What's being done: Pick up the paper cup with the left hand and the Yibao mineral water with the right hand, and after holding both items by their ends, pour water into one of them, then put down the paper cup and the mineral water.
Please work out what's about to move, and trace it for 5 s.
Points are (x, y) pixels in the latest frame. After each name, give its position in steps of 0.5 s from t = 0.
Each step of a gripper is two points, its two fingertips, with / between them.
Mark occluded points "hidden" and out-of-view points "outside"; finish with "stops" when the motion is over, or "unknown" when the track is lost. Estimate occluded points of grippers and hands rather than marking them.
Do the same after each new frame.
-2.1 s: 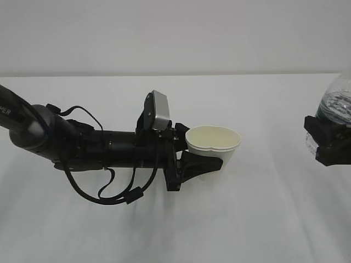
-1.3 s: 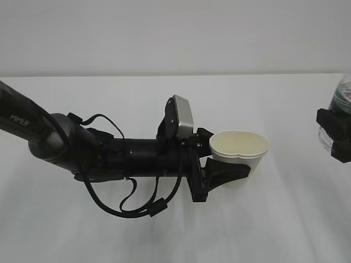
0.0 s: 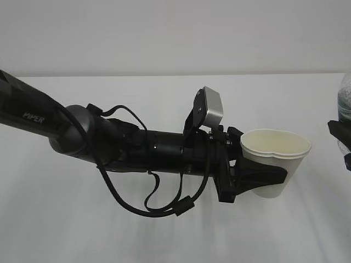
white paper cup: (274, 161) (271, 161) (272, 162) (273, 163) (274, 163) (276, 164) (276, 168) (281, 166) (285, 164) (290, 161) (290, 161)
clear plastic water bottle: (347, 118) (347, 117) (347, 115) (348, 113) (345, 119) (343, 125) (342, 129) (341, 128) (341, 127) (341, 125) (339, 129)
robot's left gripper: (273, 154)/(282, 173) (271, 156)/(281, 175) (271, 156)/(281, 176) (272, 156)/(283, 177) (273, 154)/(284, 174) (275, 156)/(286, 177) (276, 161)/(285, 184) (275, 161)/(284, 184) (291, 158)/(302, 182) (289, 154)/(301, 176) (289, 154)/(301, 177)
robot's right gripper: (334, 126)/outside (336, 129)/outside (339, 134)/outside (340, 136)/outside (338, 140)/outside (342, 148)/outside (348, 154)/outside outside outside outside outside

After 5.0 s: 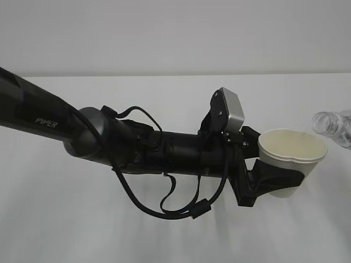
white paper cup: (290, 161) (291, 165) (291, 167) (291, 168) (291, 170) (291, 173) (292, 175) stops
clear plastic water bottle: (339, 129) (339, 132) (338, 135) (339, 136) (339, 137) (339, 138) (339, 139) stops
robot's left gripper: (289, 154)/(301, 177) (289, 157)/(301, 180) (289, 160)/(301, 183) (289, 160)/(301, 183) (290, 164)/(301, 186) (291, 167)/(302, 189) stops

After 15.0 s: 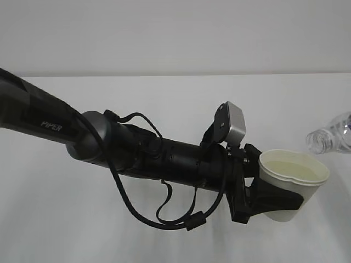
white paper cup: (291, 184) (291, 184) (291, 184) (286, 178) (262, 159) (239, 148) (218, 140) (185, 124) (151, 108) (123, 99) (108, 96)
clear plastic water bottle: (337, 136) (335, 129) (335, 121) (337, 115) (339, 111) (340, 107) (341, 105) (341, 104) stops
robot's left gripper: (291, 177)/(300, 200) (291, 177)/(300, 200) (291, 177)/(300, 200) (291, 176)/(300, 199) (262, 151)/(270, 168) (240, 144)/(247, 159) (222, 138)/(227, 152) (196, 127)/(201, 139) (154, 104)/(159, 113) (125, 96)/(131, 104) (111, 91)/(117, 101)
robot's right gripper: outside outside (350, 137)/outside (346, 137)/outside (339, 134)/outside (333, 131)/(349, 105) (330, 130)/(347, 105) (327, 127)/(346, 103) stops

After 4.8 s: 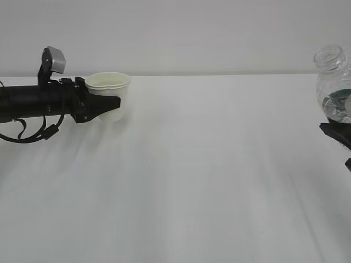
white paper cup: (109, 96) (107, 97) (105, 103) (103, 109) (101, 113) (101, 115) (99, 117) (96, 117) stops
robot's left gripper: (112, 92)/(119, 101) (110, 92)/(117, 102) (103, 90)/(111, 99) (102, 97)/(112, 107) (102, 99)/(112, 110) (103, 100)/(112, 111) (98, 102)/(108, 113) (99, 111)/(108, 122) (92, 112)/(102, 123) (93, 113)/(102, 123) (92, 119)/(100, 131)

